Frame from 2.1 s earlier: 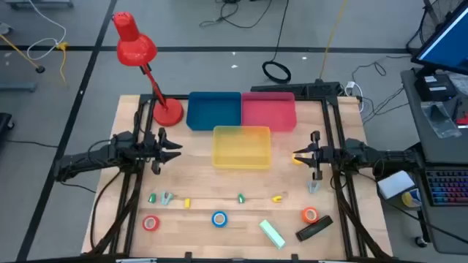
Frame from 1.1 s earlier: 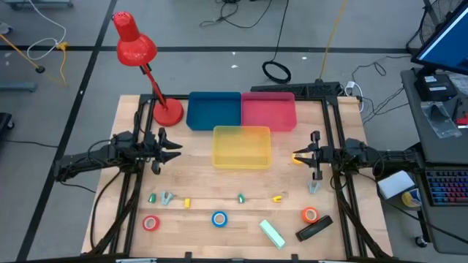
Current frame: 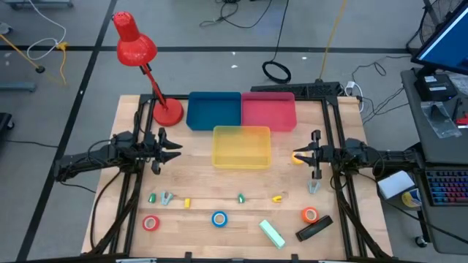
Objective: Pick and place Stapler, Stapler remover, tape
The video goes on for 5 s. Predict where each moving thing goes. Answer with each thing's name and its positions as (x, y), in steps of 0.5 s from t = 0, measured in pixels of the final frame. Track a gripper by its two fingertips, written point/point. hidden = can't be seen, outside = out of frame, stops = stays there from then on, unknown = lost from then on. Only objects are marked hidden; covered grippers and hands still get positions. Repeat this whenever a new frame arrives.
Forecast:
robot's left gripper: (183, 147)/(182, 153) (183, 148)/(182, 153) (183, 146)/(182, 151) (179, 142)/(176, 146) stops
robot's right gripper: (292, 158)/(292, 154) (293, 155)/(293, 153) (302, 140)/(300, 138) (302, 149)/(300, 147) (308, 161)/(307, 161) (295, 191)/(295, 191) (323, 218)/(323, 218) (335, 218)/(335, 217) (330, 227)/(329, 219) stops

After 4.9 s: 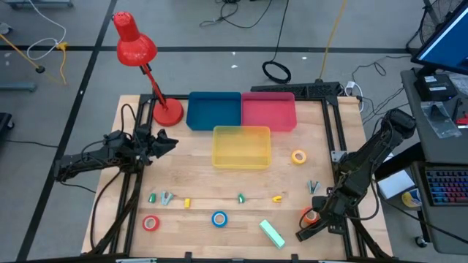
robot's right gripper: (333, 226)/(332, 218) (332, 227)/(332, 218) (330, 229)/(330, 215) (326, 228)/(325, 212) (330, 230)/(328, 213) (328, 226)/(325, 209) (327, 226)/(324, 209) (324, 223)/(322, 210) (323, 221)/(322, 211) (324, 224)/(322, 209) (327, 224)/(324, 209)

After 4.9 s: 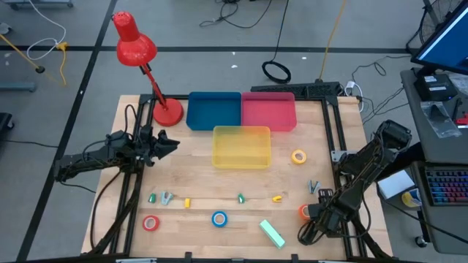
robot's right gripper: (327, 224)/(324, 209) (326, 225)/(324, 210) (328, 221)/(326, 207) (322, 220)/(318, 205) (319, 226)/(310, 212) (321, 228)/(308, 217) (321, 228)/(308, 218) (319, 228)/(309, 216) (314, 236)/(305, 223) stops

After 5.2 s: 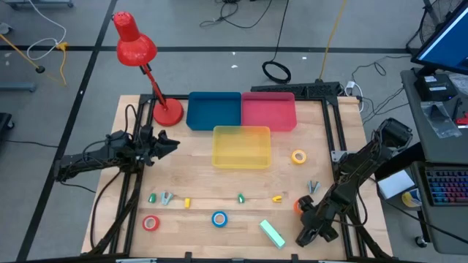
robot's right gripper: (314, 232)/(306, 219) (318, 229)/(311, 215) (319, 224)/(315, 217) (320, 228)/(317, 222) (322, 228)/(316, 220) (325, 226)/(319, 217) (330, 221)/(324, 212) (329, 217)/(325, 209) (328, 216)/(325, 209) (328, 217)/(325, 210) (330, 221)/(328, 215)

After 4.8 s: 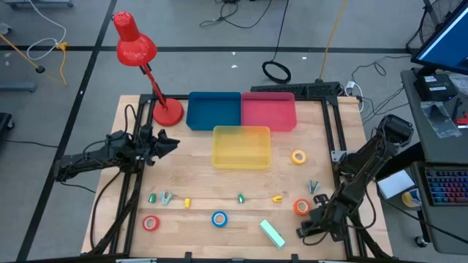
black stapler: (316, 227) (317, 230) (319, 233) (289, 213) (253, 135) (243, 125) (233, 115) (223, 104) (223, 110) (222, 115) (222, 116)
robot's left gripper: (180, 142)/(178, 146) (180, 142)/(178, 146) (180, 142)/(178, 145) (175, 138)/(173, 142) (175, 134)/(173, 138) (172, 124)/(171, 126) (171, 123)/(170, 127) (194, 118)/(196, 124) (218, 110)/(220, 117) (219, 108)/(221, 115) (218, 108)/(221, 119)
robot's right gripper: (329, 219)/(327, 213) (330, 223)/(328, 217) (331, 235)/(327, 230) (294, 214)/(292, 208) (252, 138)/(254, 132) (223, 106)/(226, 101) (222, 103)/(225, 98) (228, 110)/(230, 105) (234, 119)/(235, 113) (236, 123)/(237, 118) (236, 124)/(236, 119)

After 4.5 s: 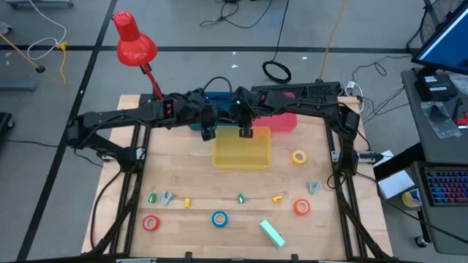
robot's left gripper: (219, 108)/(221, 115) (218, 108)/(221, 119) (223, 108)/(227, 124) (225, 112)/(228, 125) (227, 116)/(229, 128) (229, 121)/(230, 128) (228, 122)/(229, 128) (226, 117)/(228, 129) (228, 122)/(228, 128) (225, 119)/(226, 126) (221, 114)/(223, 120)

